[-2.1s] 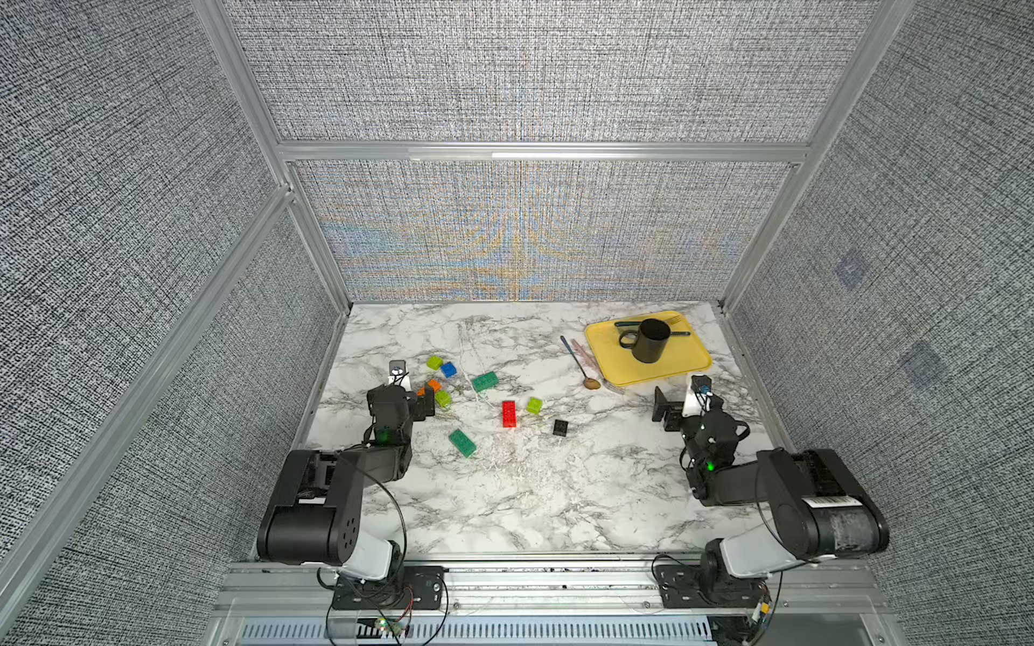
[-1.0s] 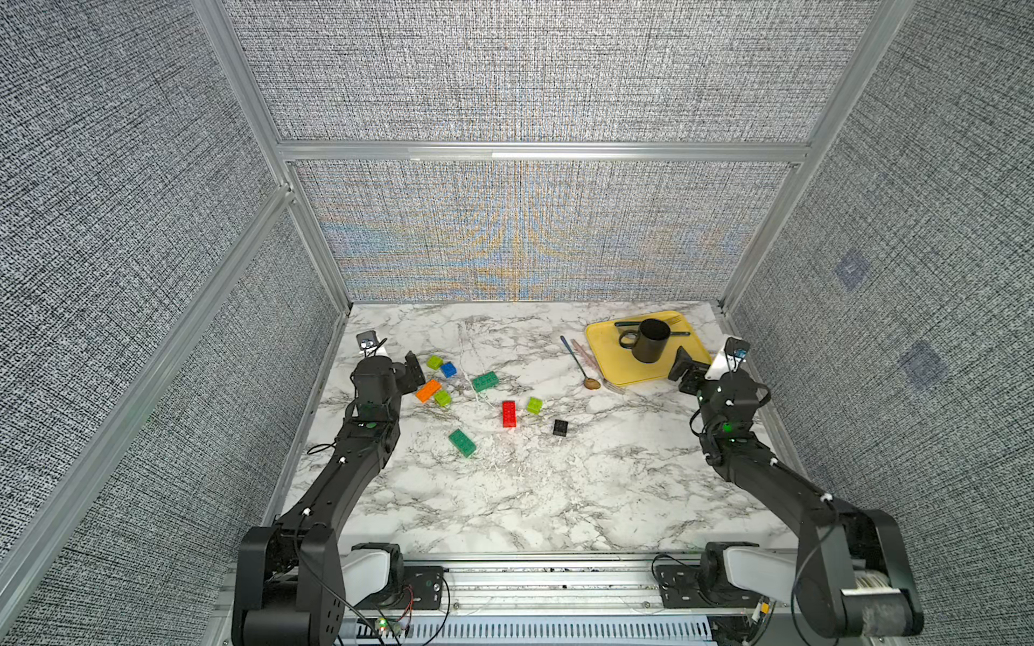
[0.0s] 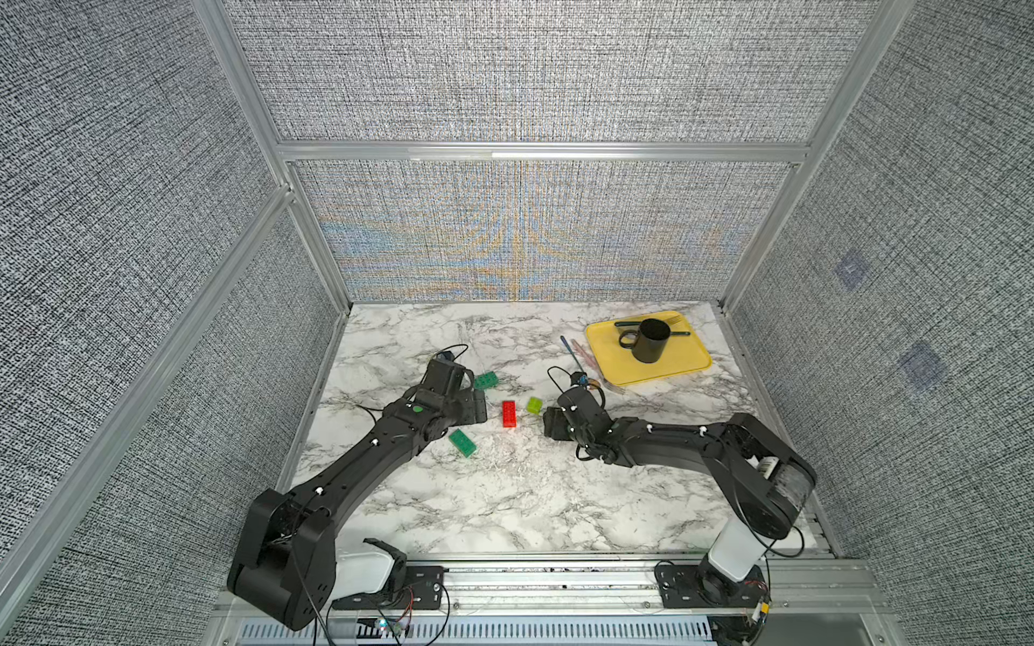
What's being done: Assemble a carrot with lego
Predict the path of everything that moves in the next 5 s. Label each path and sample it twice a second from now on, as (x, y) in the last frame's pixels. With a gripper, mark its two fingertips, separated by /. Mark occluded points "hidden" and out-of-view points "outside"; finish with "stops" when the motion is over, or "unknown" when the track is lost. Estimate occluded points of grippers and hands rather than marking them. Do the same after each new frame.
small lime lego brick: (533, 405) (533, 405) (533, 405) (533, 405) (533, 405) (533, 405) (538, 406) (556, 417) hidden hidden hidden
robot's right gripper: (545, 416)/(572, 417) (552, 423)/(568, 425) (546, 440)/(560, 440) (533, 430)/(563, 428) (538, 412)/(561, 396) (530, 410)/(541, 397) (534, 407)/(540, 399) (547, 425)/(555, 419) (546, 436)/(557, 435) stops

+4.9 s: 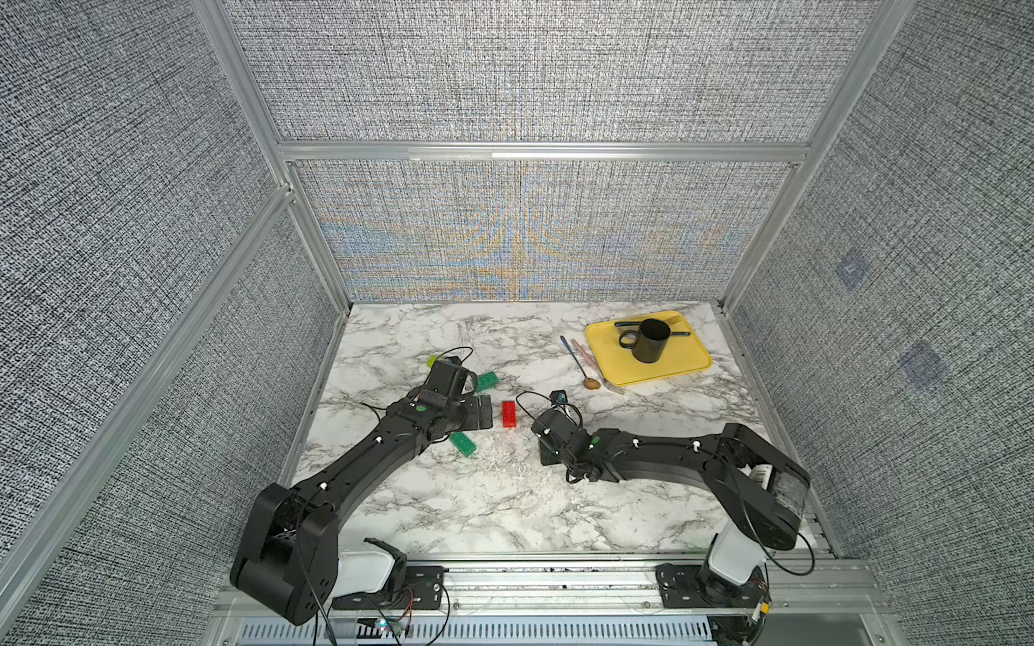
red lego brick: (509, 413) (509, 413) (509, 413) (509, 413) (509, 413) (509, 413) (509, 413) hidden hidden (543, 423) (547, 427)
robot's left gripper: (452, 413)/(490, 410) (452, 413)/(490, 411) (451, 413)/(490, 410) (448, 410)/(488, 407) (447, 407)/(487, 405) (446, 411)/(486, 409) (479, 416)/(515, 418) (498, 414)/(520, 417) (502, 411)/(514, 413) (535, 419)/(543, 429) (544, 422)/(548, 434)
robot's right gripper: (546, 440)/(557, 438) (546, 442)/(557, 440) (549, 446)/(560, 445) (551, 436)/(562, 435) (544, 419)/(555, 418) (537, 441)/(554, 440) (555, 418)/(579, 418) (578, 421)/(601, 421) (587, 415)/(610, 414) (623, 403)/(646, 406) (625, 405)/(647, 407)

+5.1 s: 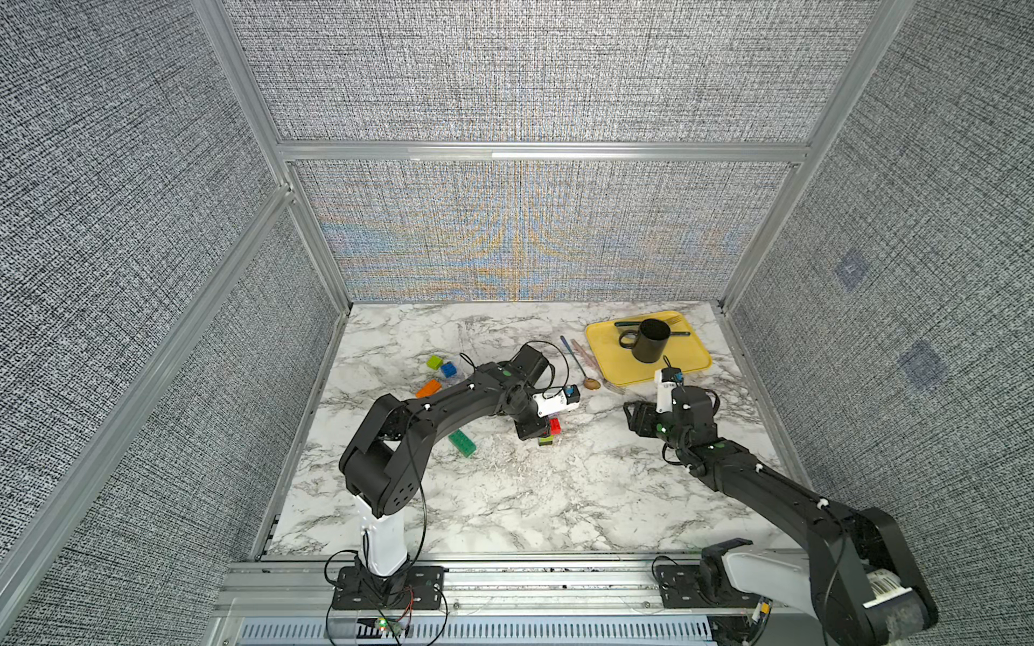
green lego brick: hidden hidden hidden hidden hidden hidden hidden (485, 381) (485, 381) (504, 381) (531, 410)
robot's left gripper: (544, 422)/(548, 435) (544, 425)/(547, 437) (544, 426)/(547, 438) (545, 427)/(549, 439) (546, 422)/(548, 443) (512, 392)/(526, 414) (469, 374)/(486, 392) (469, 375)/(484, 392) (480, 376)/(487, 386) (494, 376)/(500, 385) (534, 415)/(536, 427)

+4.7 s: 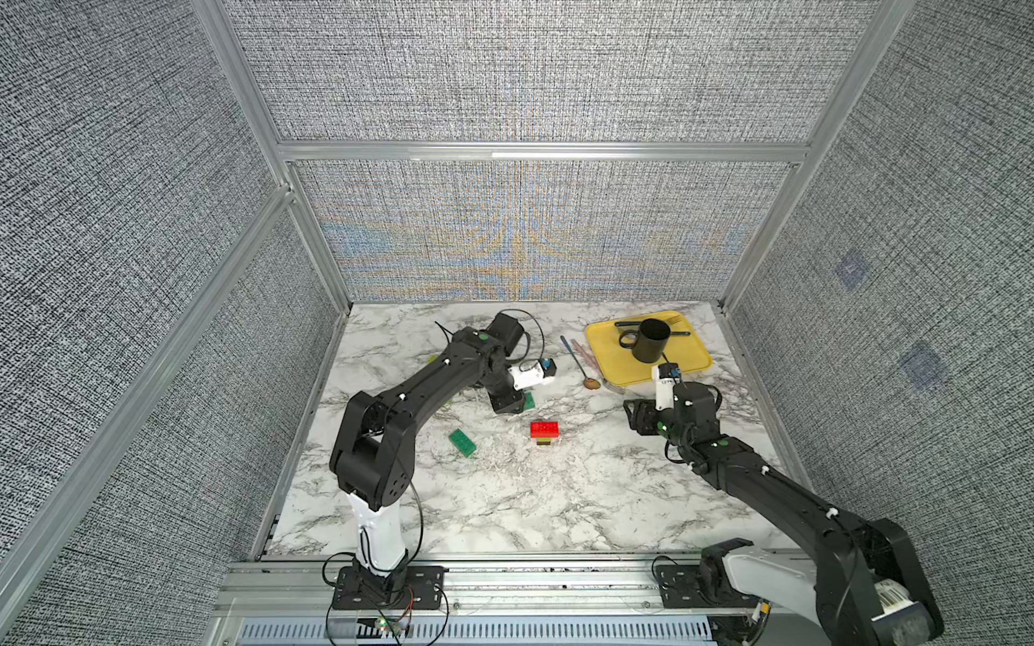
green lego brick: (522, 402) (538, 416) (546, 423) stops
robot's left gripper: (515, 399)/(519, 411) (539, 417)/(541, 430) (543, 418)/(544, 430) (543, 418)/(545, 430) (542, 416)/(544, 429) (541, 420)/(542, 433) (541, 422)/(543, 435) (540, 422)/(542, 436) (527, 403)/(538, 431) (426, 449)/(467, 444) (447, 446)/(480, 436)

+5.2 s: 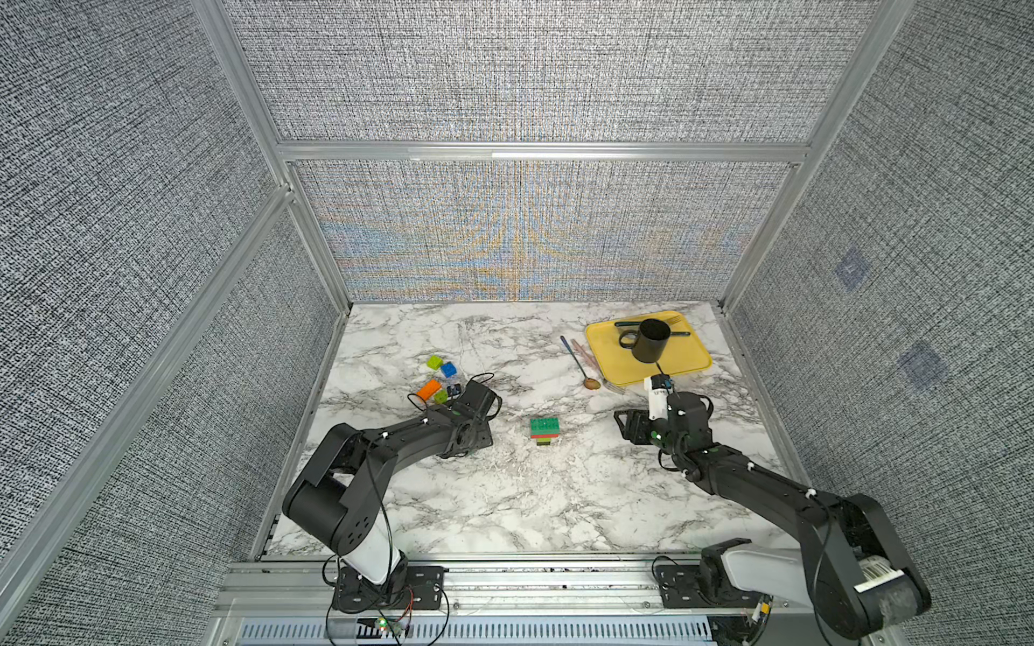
small black lego brick: (545, 439) (545, 439) (545, 439) (545, 439) (545, 439) (545, 439) (545, 439) (545, 439) (539, 440) (521, 441) (542, 439)
small lime lego brick: (545, 434) (545, 434) (545, 434) (545, 434) (545, 434) (545, 434) (545, 434) (545, 434) (541, 435) (523, 437) (544, 435)
green lego brick: hidden hidden hidden (520, 410) (538, 413) (546, 418) (548, 420) (549, 422) (553, 422) (538, 422) (551, 420)
robot's left gripper: (457, 444)/(483, 436) (459, 442)/(476, 439) (476, 418)/(489, 418) (521, 404)/(529, 416) (544, 408)/(547, 421) (548, 413)/(549, 426) (549, 416)/(551, 428) (550, 418)/(551, 430) (557, 421)/(559, 434) (535, 421)/(537, 433) (558, 415)/(561, 427)

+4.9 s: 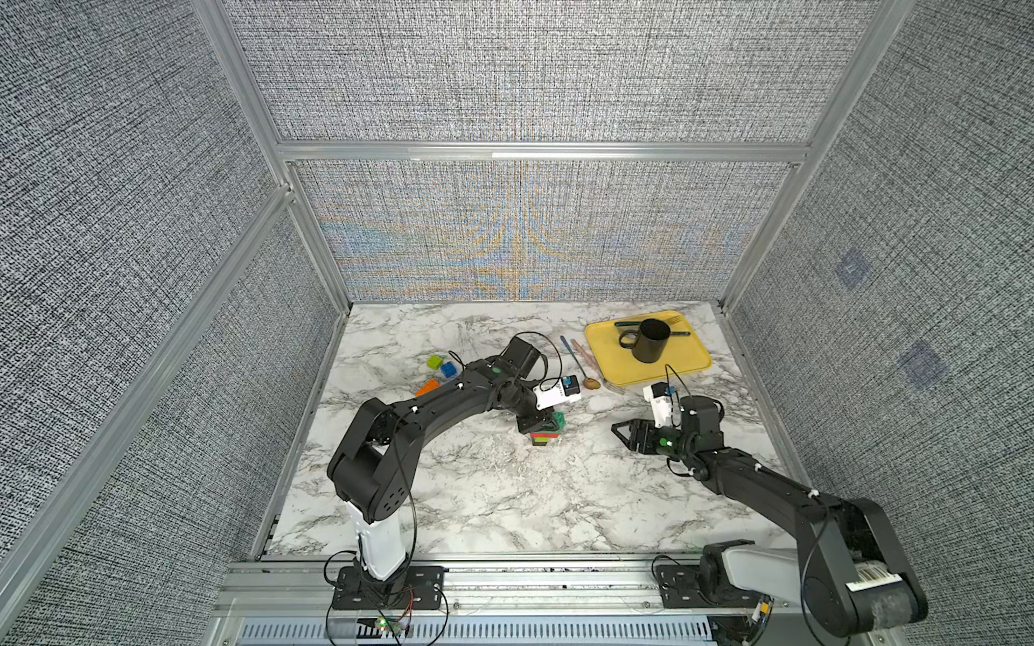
robot's left gripper: (554, 416)/(557, 428) (562, 416)/(565, 432) (554, 414)/(558, 437) (544, 412)/(548, 435) (534, 400)/(544, 423) (417, 396)/(446, 388) (428, 400)/(452, 388) (436, 397)/(454, 390) (437, 401)/(455, 395) (441, 406)/(453, 402) (510, 381)/(521, 387)
robot's right gripper: (612, 427)/(629, 428) (611, 428)/(628, 429) (610, 429)/(627, 430) (610, 428)/(626, 429) (601, 418)/(619, 416) (581, 419)/(600, 411) (582, 420)/(602, 412) (582, 422)/(602, 415) (582, 424)/(602, 417) (582, 420)/(602, 413) (608, 404)/(628, 402)

